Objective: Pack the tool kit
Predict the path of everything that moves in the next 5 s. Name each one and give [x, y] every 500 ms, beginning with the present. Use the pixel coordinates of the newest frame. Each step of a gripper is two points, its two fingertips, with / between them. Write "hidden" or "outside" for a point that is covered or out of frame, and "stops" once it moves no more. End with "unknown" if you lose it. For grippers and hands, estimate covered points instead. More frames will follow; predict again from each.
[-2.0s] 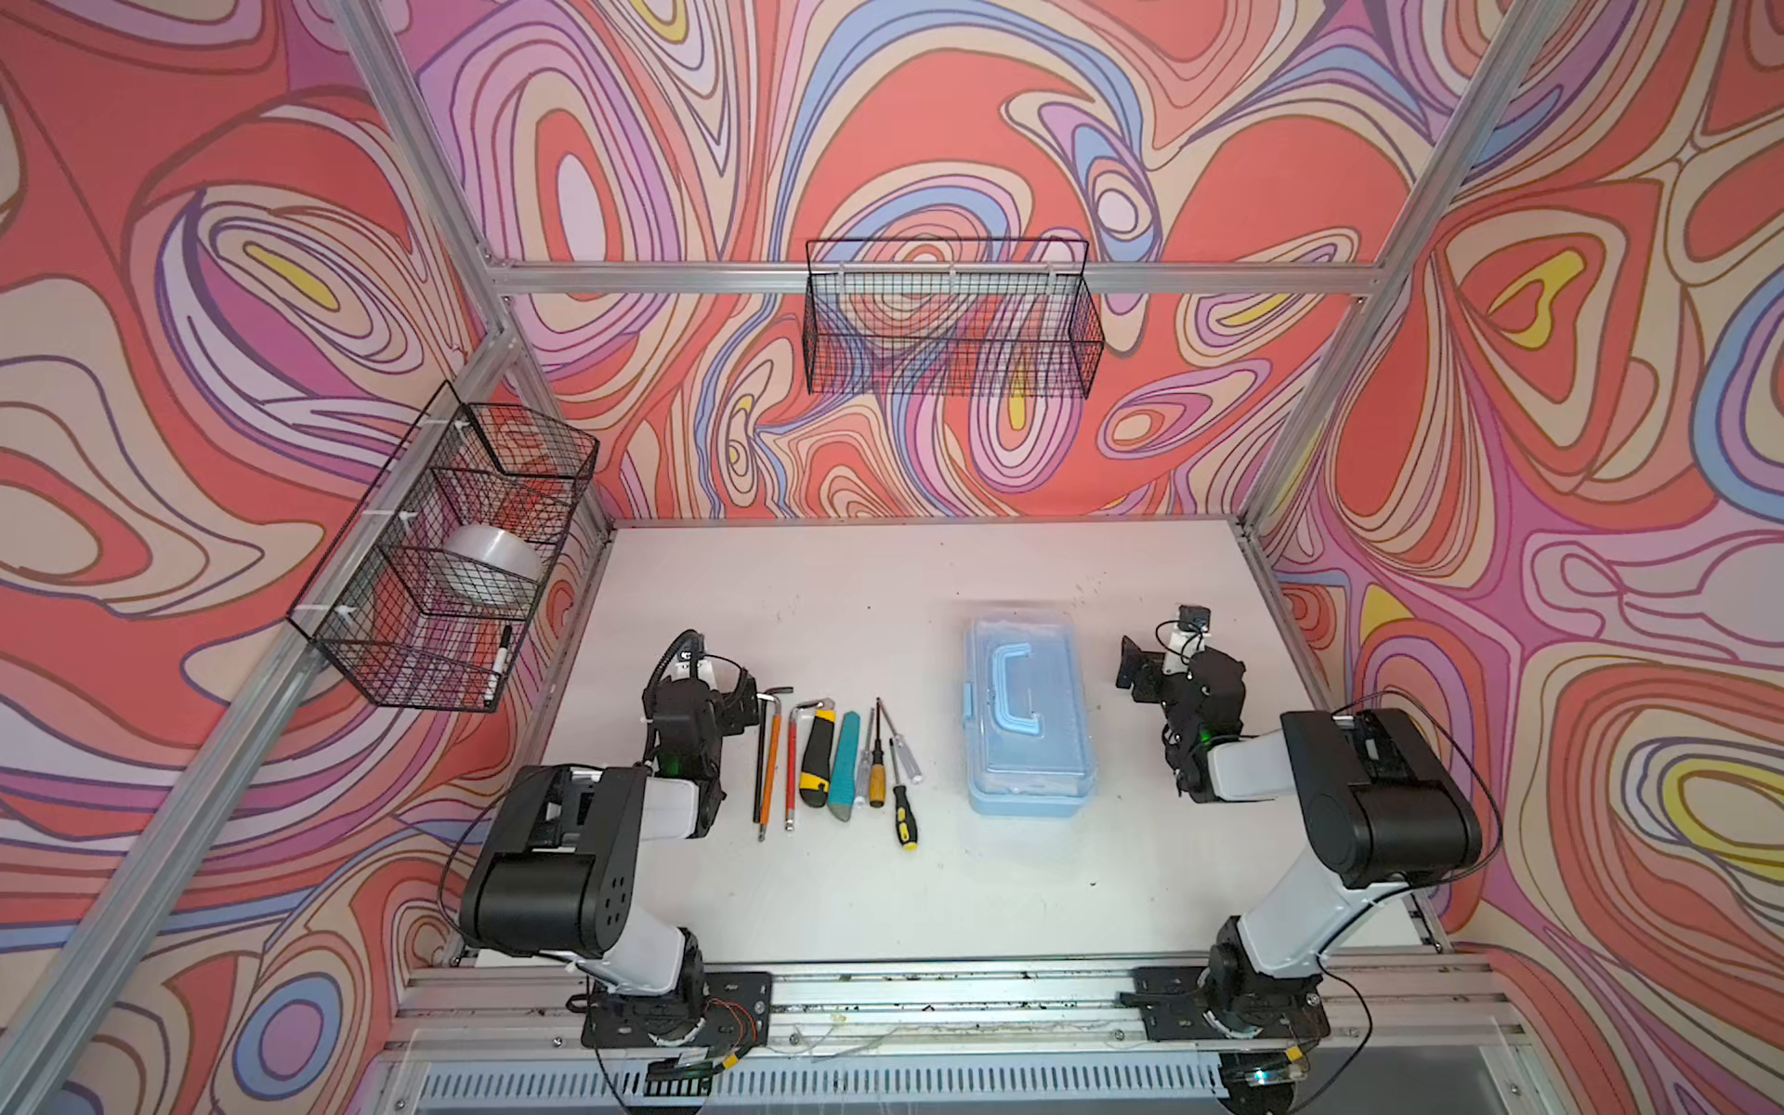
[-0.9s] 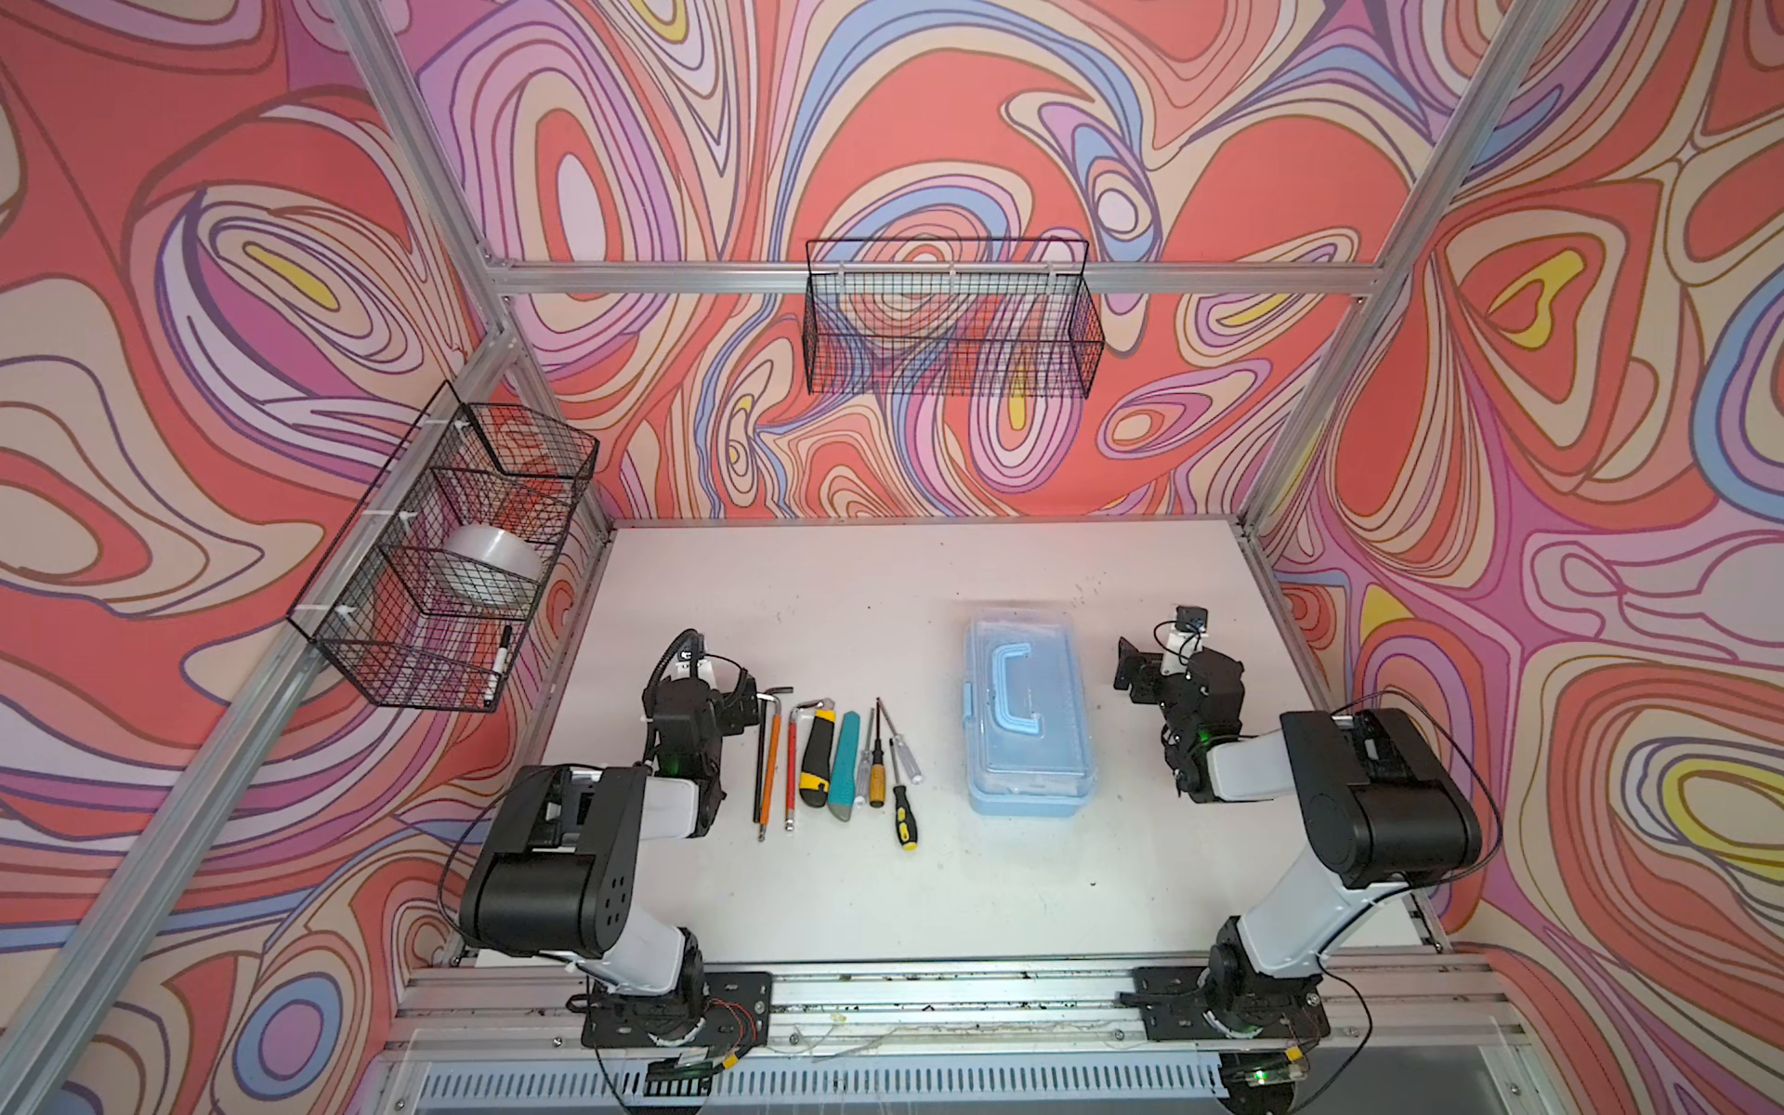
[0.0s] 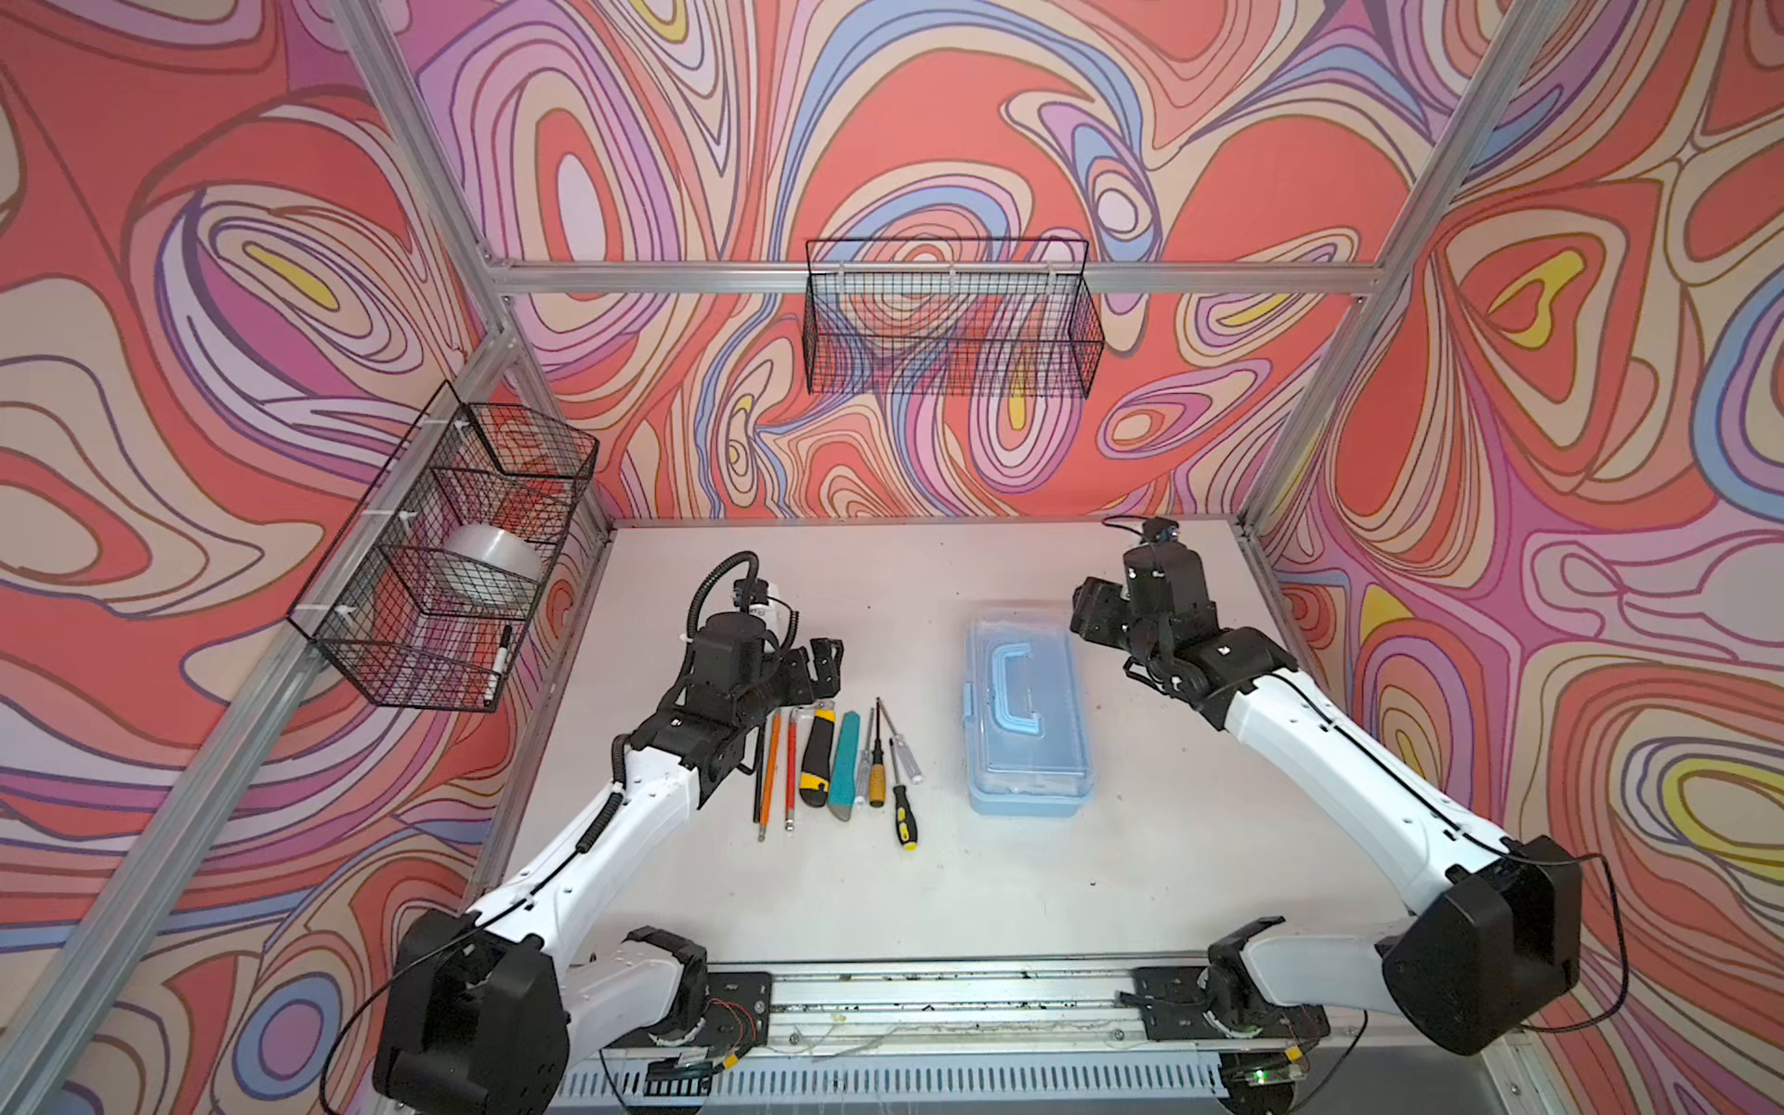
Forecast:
robot's left gripper: [779, 653]/[839, 647] [883, 704]/[924, 699] [908, 704]/[948, 700] [933, 709]/[971, 705] [930, 700]/[969, 697] [935, 694]/[974, 693] [926, 686]/[962, 683] [937, 671]/[964, 662] [951, 676]/[975, 666] [974, 662]/[989, 646] [972, 652]/[979, 630]
robot's right gripper: [1077, 594]/[1123, 606] [1008, 660]/[1037, 669] [985, 689]/[1011, 699] [979, 681]/[1003, 692] [977, 676]/[991, 690] [984, 686]/[992, 691] [1006, 673]/[1009, 678] [1024, 653]/[1023, 657] stops

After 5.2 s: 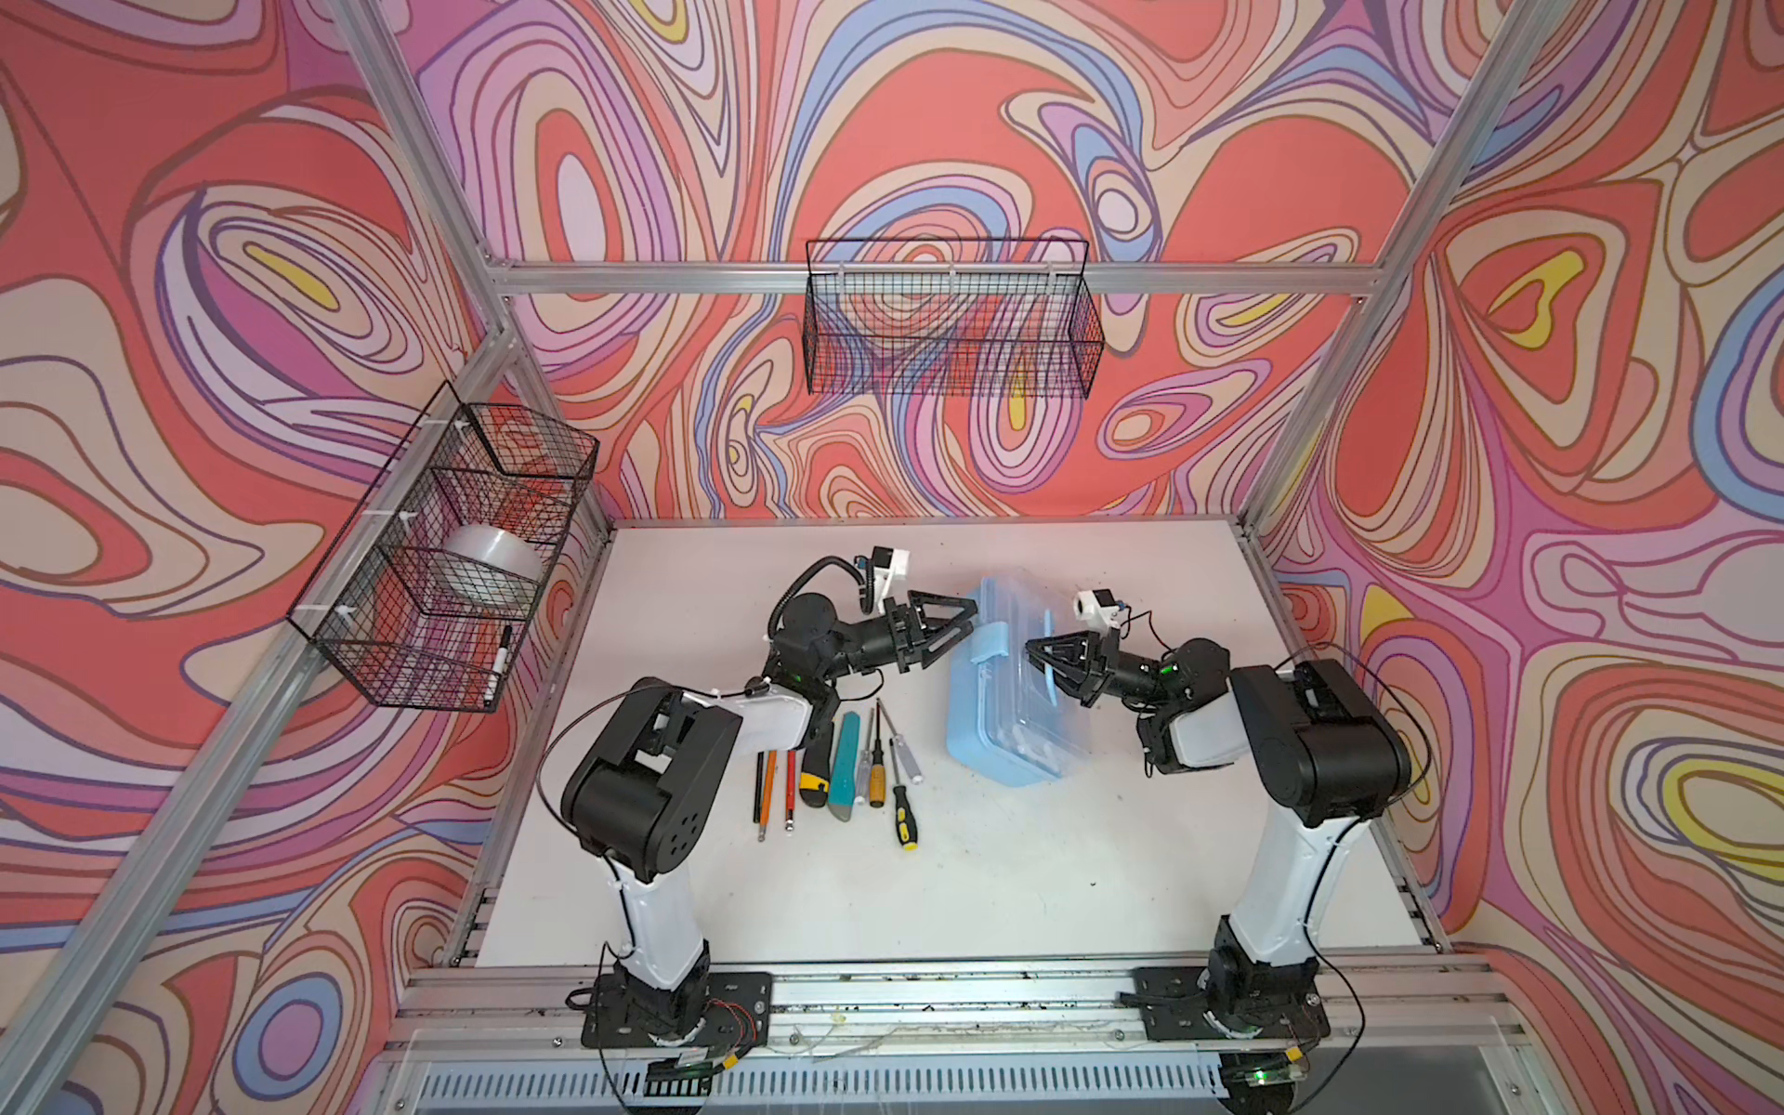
blue plastic toolbox with clear lid: [1009, 683] [1020, 685] [1060, 705] [1044, 702] [1017, 703] [1019, 705] [1024, 702] [1049, 703] [1079, 708] stops
robot's left gripper: [972, 627]/[975, 609] [940, 624]/[951, 609] [934, 635]/[950, 622] [942, 651]/[963, 638] [956, 645]/[984, 626] [982, 648]/[1006, 625] [1003, 630]/[1026, 610] [1080, 606]/[1110, 591] [1092, 610]/[1131, 600] [914, 632]/[969, 629] [778, 725]/[834, 719]
robot's right gripper: [1027, 648]/[1025, 653] [1021, 631]/[1021, 635] [1020, 680]/[1024, 684] [1010, 666]/[1012, 671] [1004, 657]/[1005, 662] [1006, 656]/[1013, 669] [1054, 644]/[1073, 657] [1161, 635]/[1195, 652] [1177, 649]/[1215, 666] [1098, 664]/[1128, 671] [989, 702]/[1016, 703]

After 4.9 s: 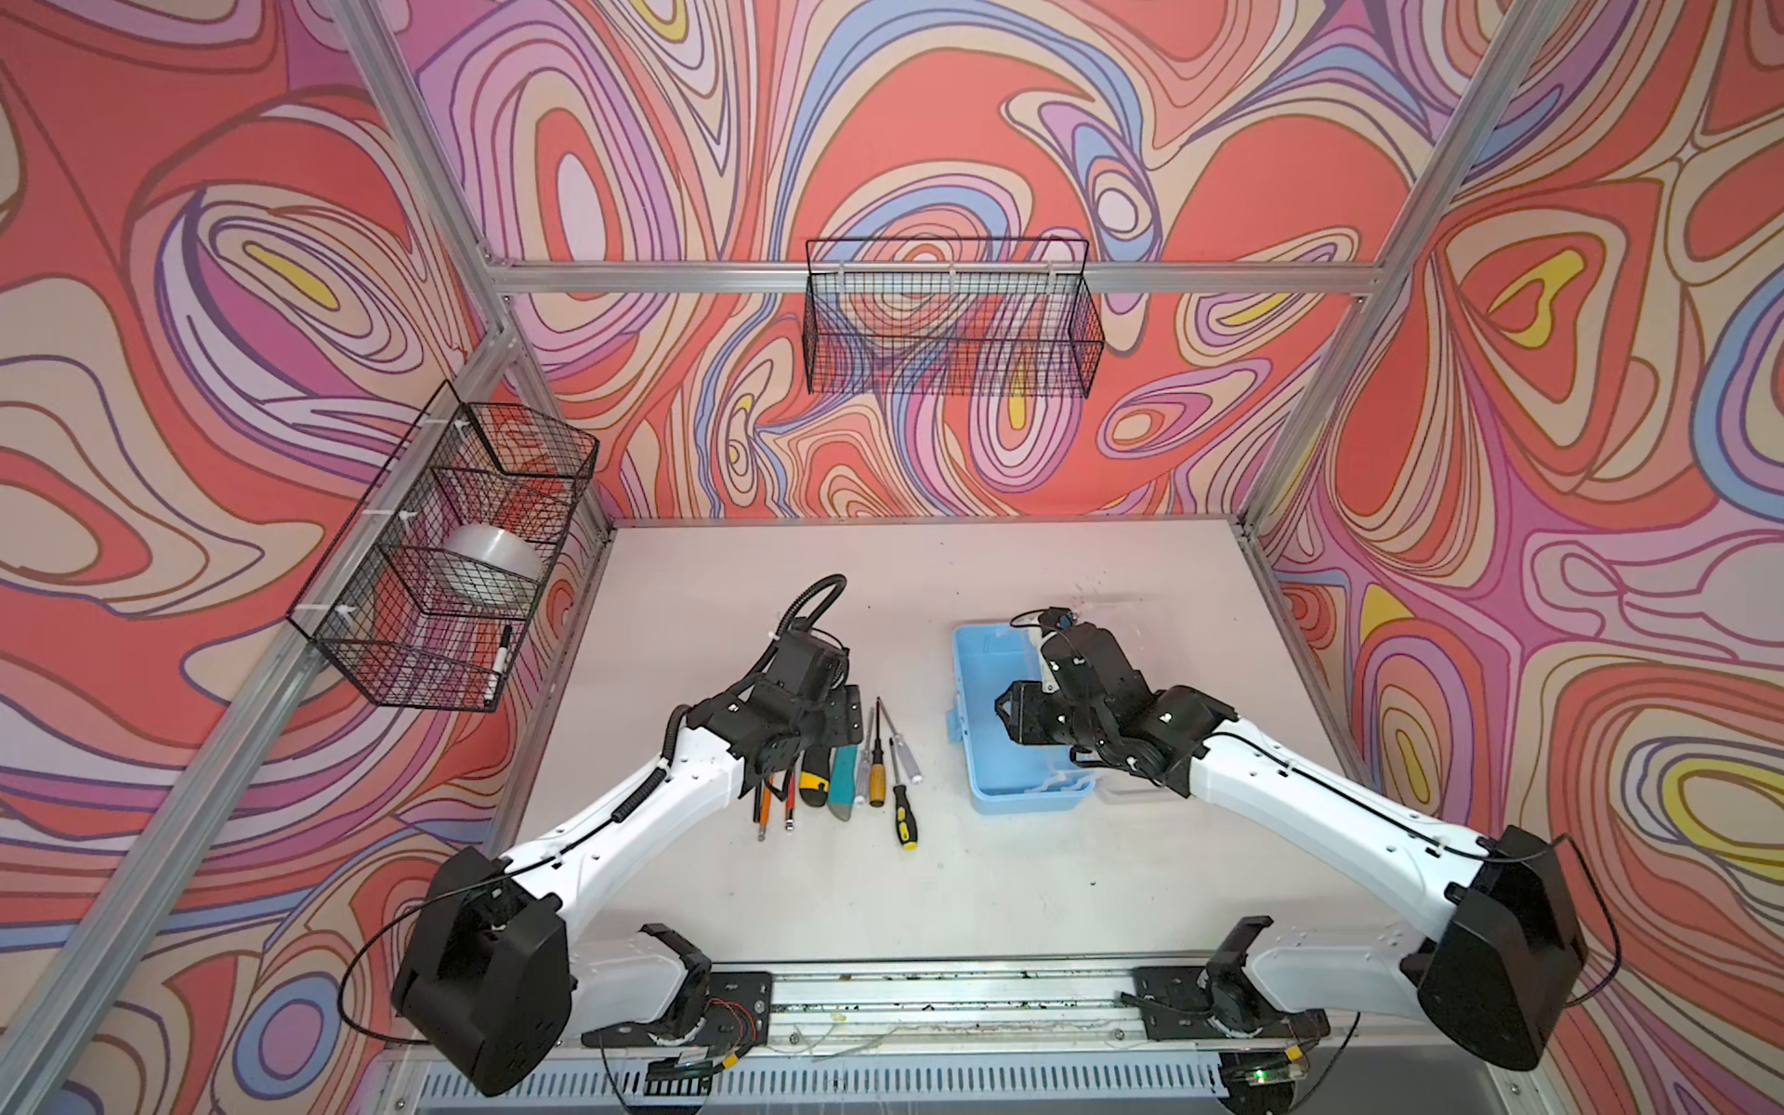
red hex key: [792, 761] [792, 761] [792, 761] [793, 760] [799, 741] [875, 690] [961, 683] [988, 698] [990, 705] stops
robot's left gripper: [792, 713]/[851, 708] [776, 739]/[804, 735] [781, 751]/[799, 749] [785, 755]/[798, 753] [793, 738]/[794, 737] [856, 667]/[858, 667] [979, 669]/[980, 669] [991, 676]/[992, 675] [985, 690]/[989, 689] [985, 681]/[994, 679] [962, 671]/[991, 671]
robot's right gripper: [996, 704]/[1023, 705] [977, 704]/[1003, 705] [979, 710]/[1003, 711] [980, 711]/[1004, 712] [975, 712]/[999, 713] [994, 682]/[1017, 685] [1053, 658]/[1078, 663] [1067, 670]/[1092, 676] stops

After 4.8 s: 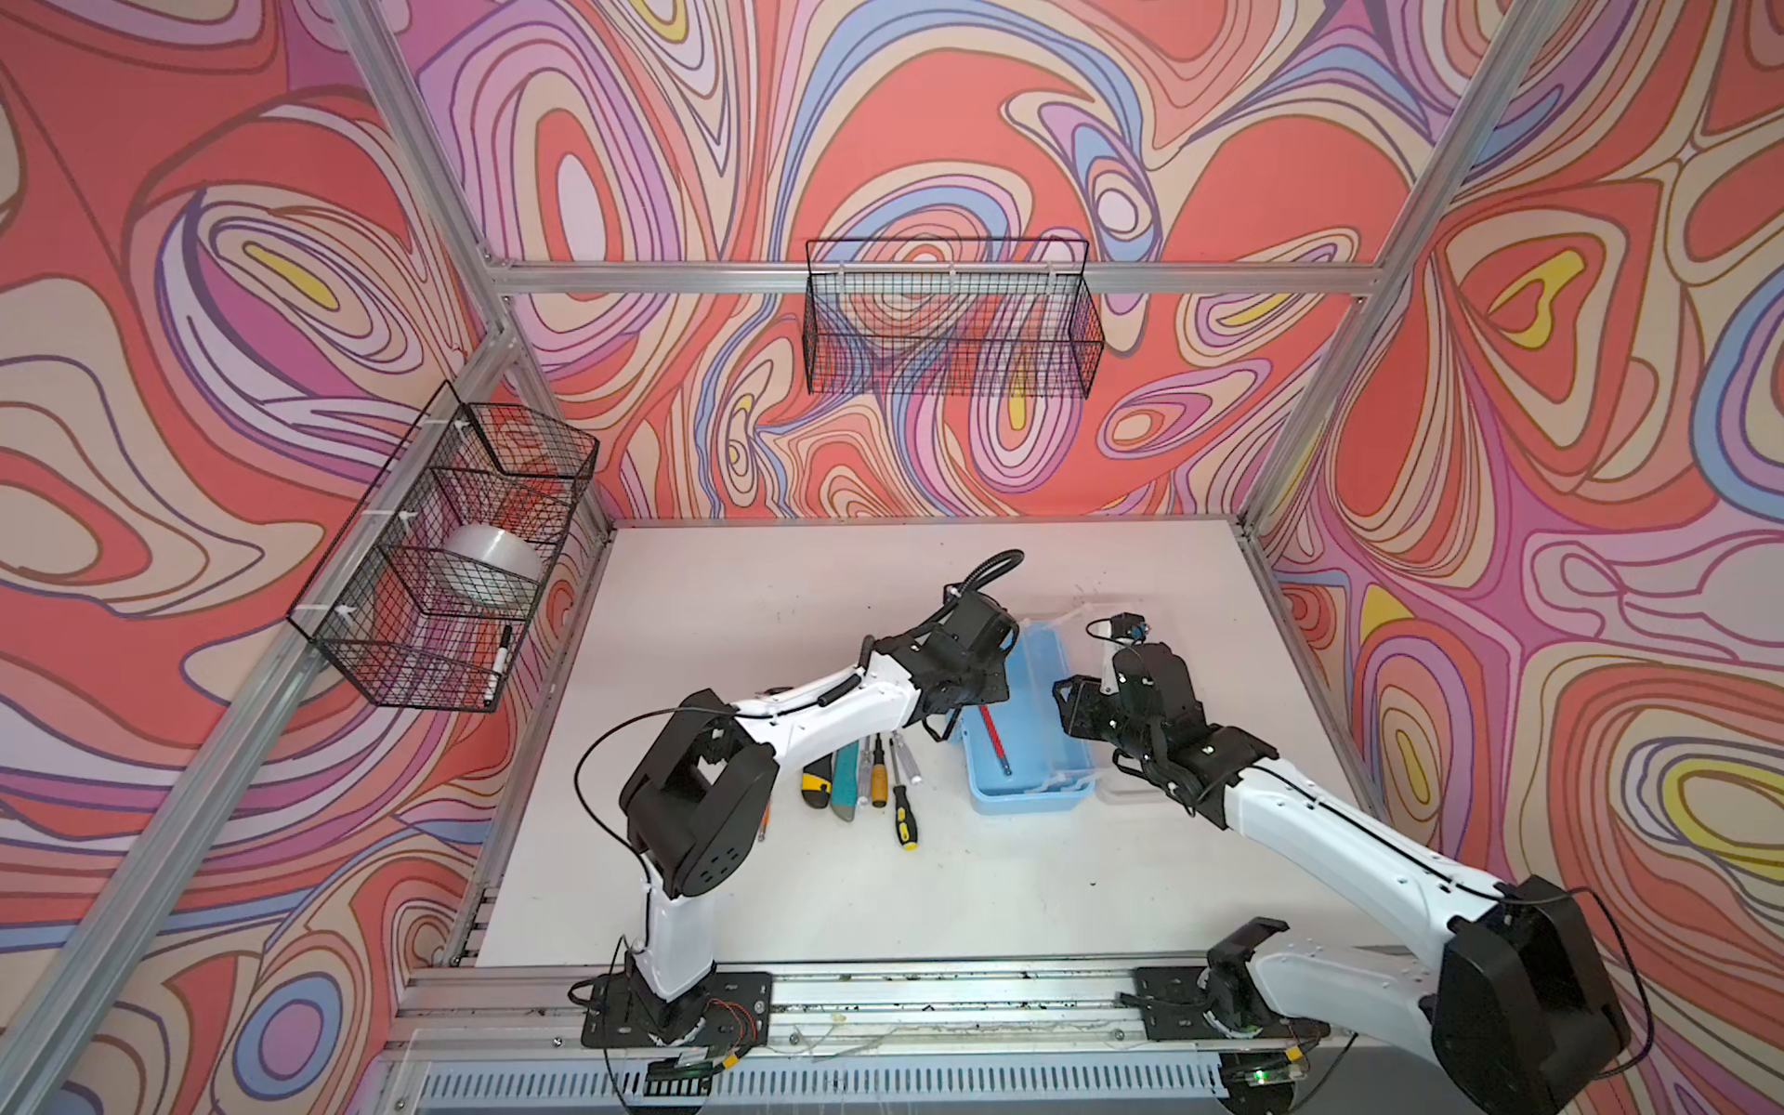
orange hex key: [769, 767] [769, 767] [769, 767] [769, 767] [769, 767] [769, 767] [769, 767] [778, 764] [780, 764] [802, 749] [855, 711]
robot's left gripper: [979, 676]/[993, 675] [922, 681]/[961, 684] [784, 733]/[813, 728] [770, 751]/[794, 745] [764, 748]/[786, 742] [767, 750]/[783, 746] [770, 749]/[784, 746] [775, 742]/[782, 740] [777, 745]/[788, 743] [781, 744]/[783, 744] [799, 716]/[801, 716]
robot's right gripper: [1056, 686]/[1077, 689] [1015, 671]/[1041, 670] [950, 722]/[974, 717] [947, 730]/[970, 726] [955, 739]/[977, 736] [958, 738]/[979, 735] [965, 738]/[986, 736] [975, 733]/[998, 732] stops

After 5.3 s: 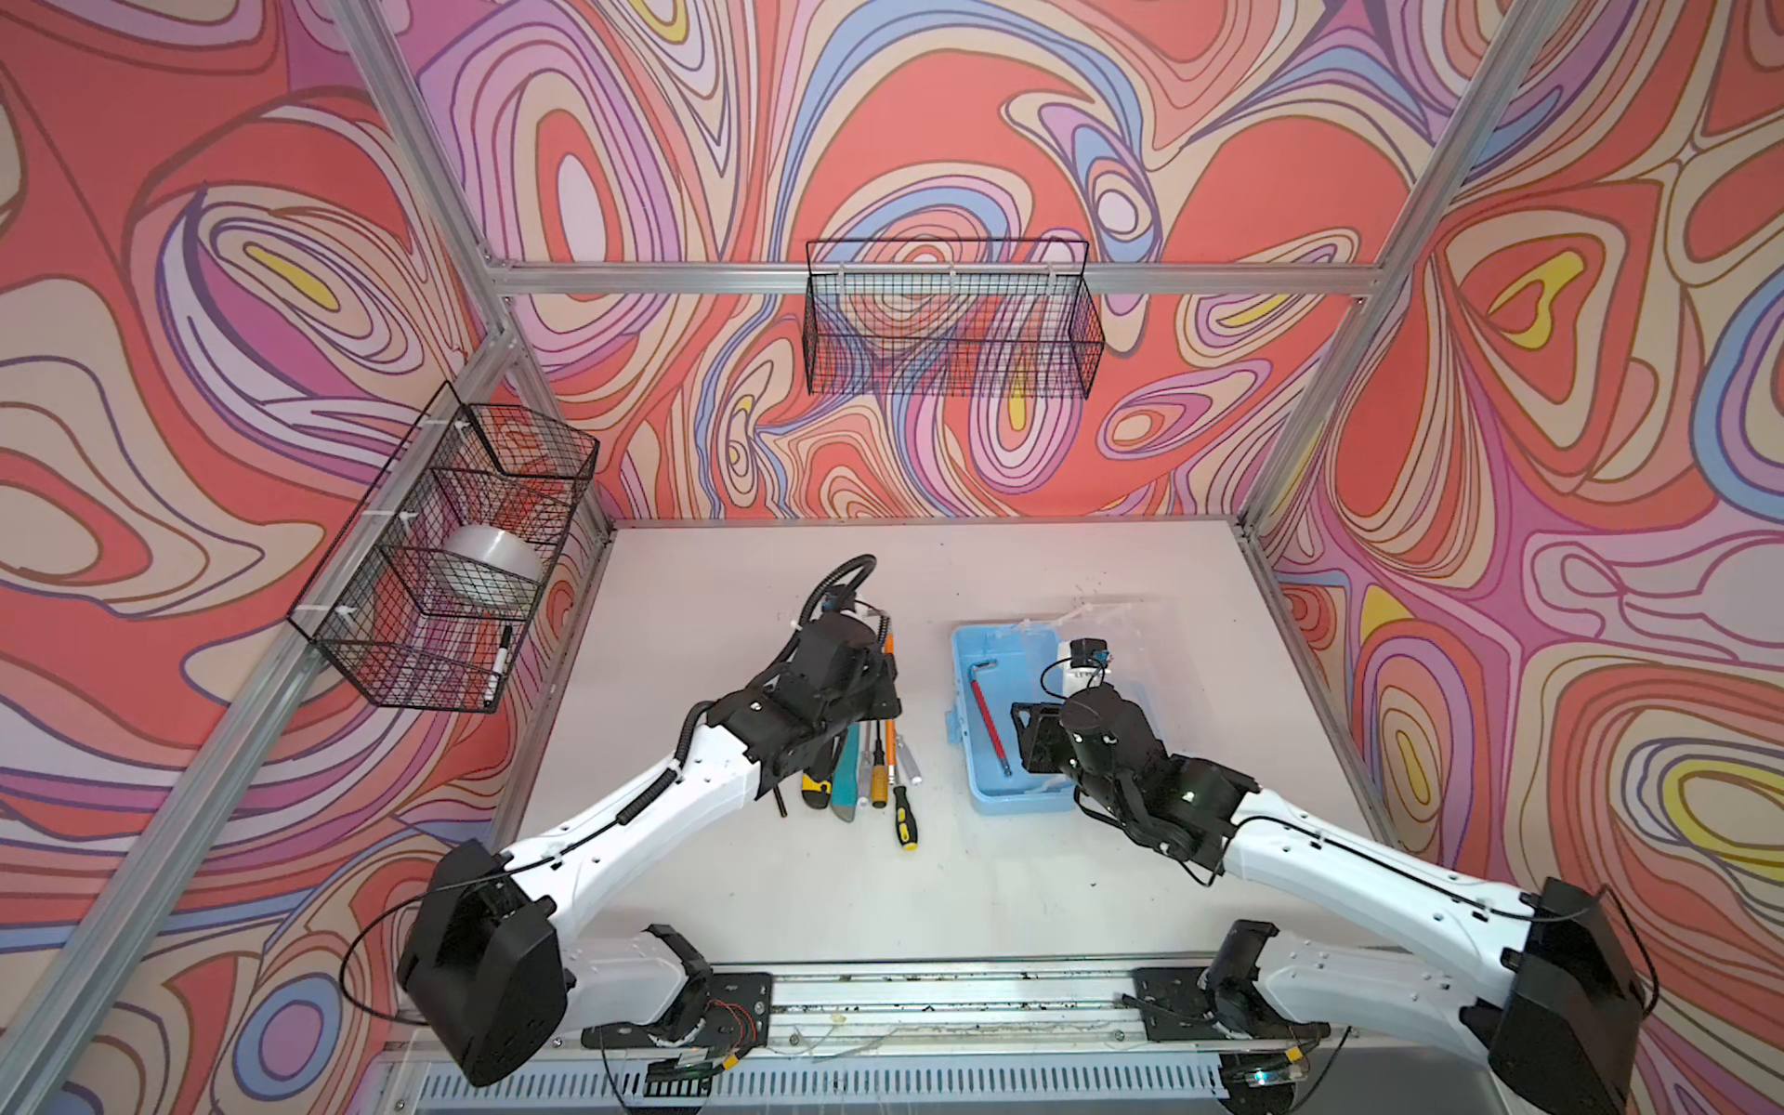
orange hex key: [886, 689] [999, 703] [1015, 711] stops
robot's left gripper: [890, 670]/[892, 670] [1010, 673]/[1012, 673] [1013, 684]/[1015, 683] [1012, 692]/[1019, 691] [1013, 685]/[1030, 682] [942, 648]/[966, 646] [785, 691]/[826, 681] [748, 734]/[781, 724] [759, 735]/[776, 729] stops
robot's right gripper: [1014, 706]/[1038, 707] [1061, 715]/[1084, 718] [1066, 734]/[1090, 737] [1061, 734]/[1086, 737] [1048, 731]/[1077, 733] [1036, 711]/[1065, 712] [1009, 705]/[1043, 704] [984, 731]/[1017, 726] [969, 744]/[1000, 739] stops

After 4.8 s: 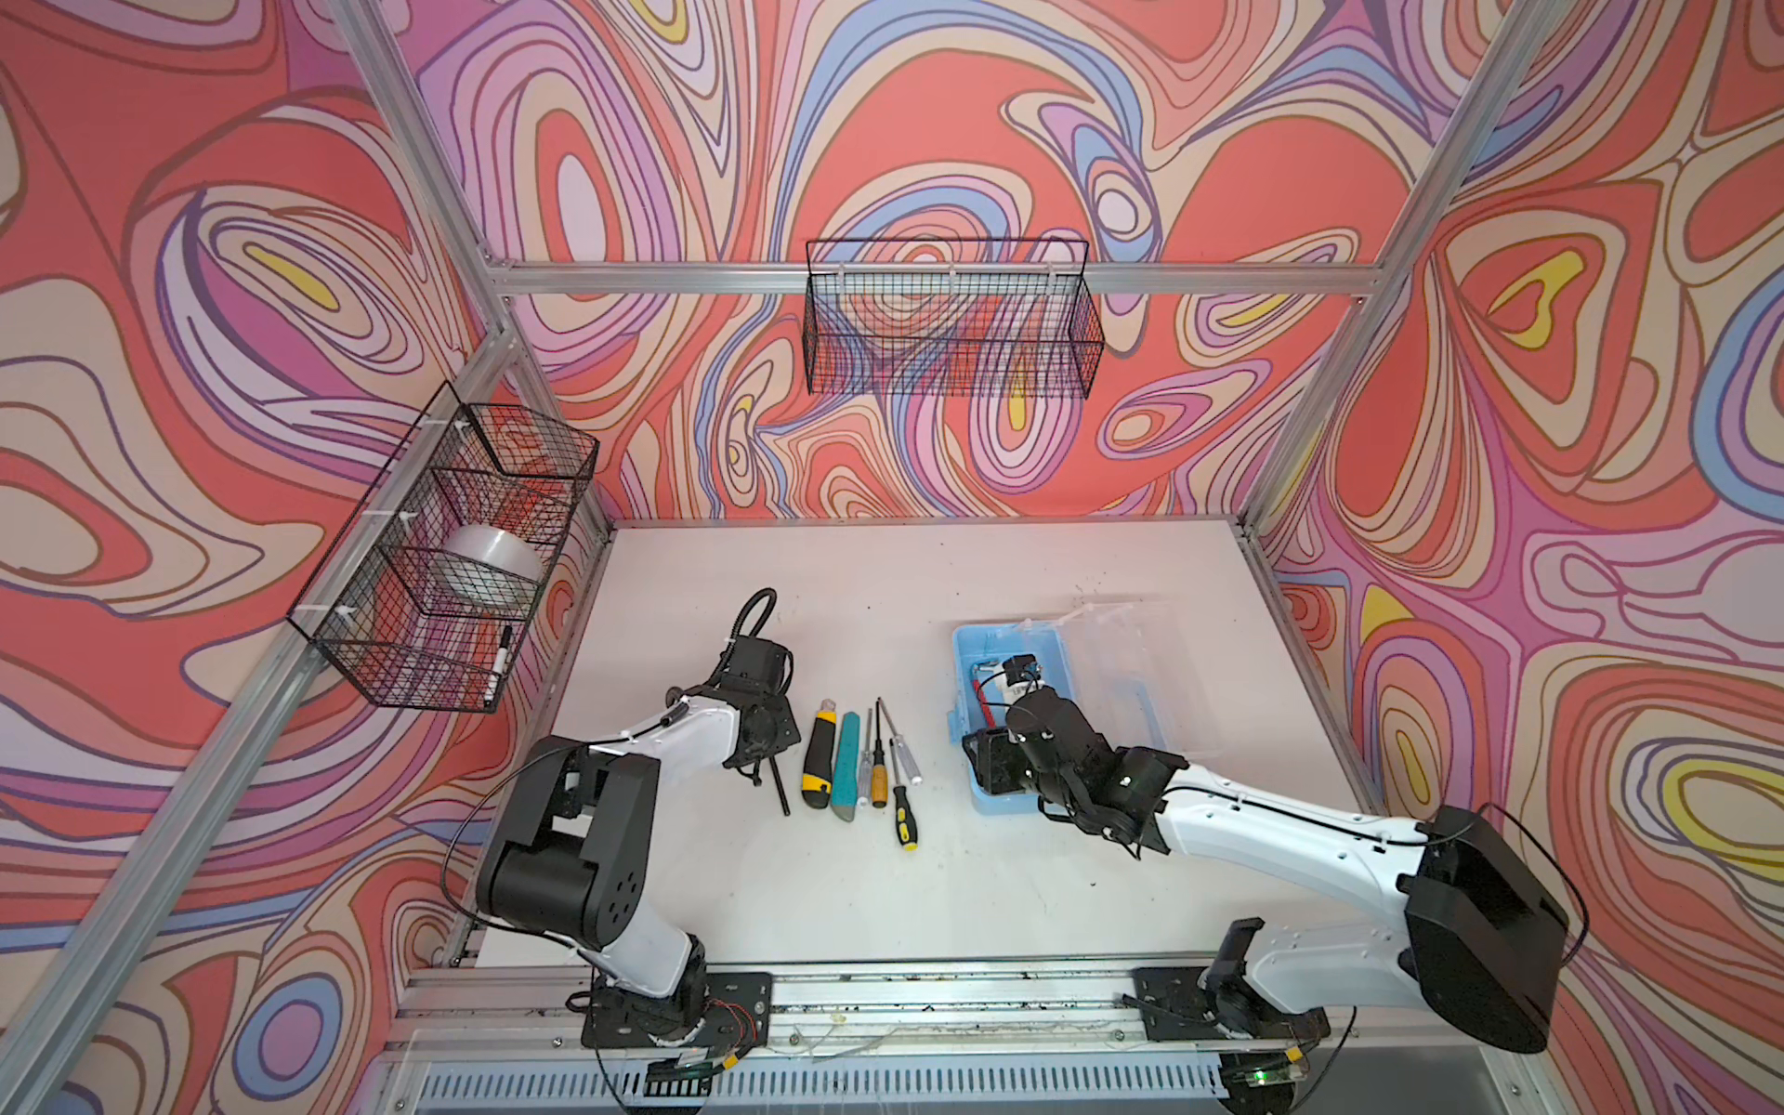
black hex key: [767, 747] [767, 747] [780, 753] [860, 687] [992, 697] [992, 717] [998, 728] stops
robot's left gripper: [764, 739]/[772, 736] [768, 738]/[774, 736] [777, 741]/[778, 741] [871, 672]/[871, 672] [999, 685]/[1000, 685] [993, 701]/[995, 701] [992, 697]/[1003, 695] [947, 691]/[970, 692] [807, 727]/[851, 722] [787, 731]/[828, 726] [797, 747]/[835, 743]
robot's right gripper: [964, 740]/[995, 736] [962, 738]/[993, 733] [962, 741]/[994, 736] [993, 717]/[1026, 715] [1062, 703]/[1097, 705] [1064, 723]/[1098, 725] [1058, 723]/[1093, 724] [1031, 715]/[1066, 713] [977, 733]/[1018, 725] [960, 748]/[1000, 741] [957, 752]/[996, 746]

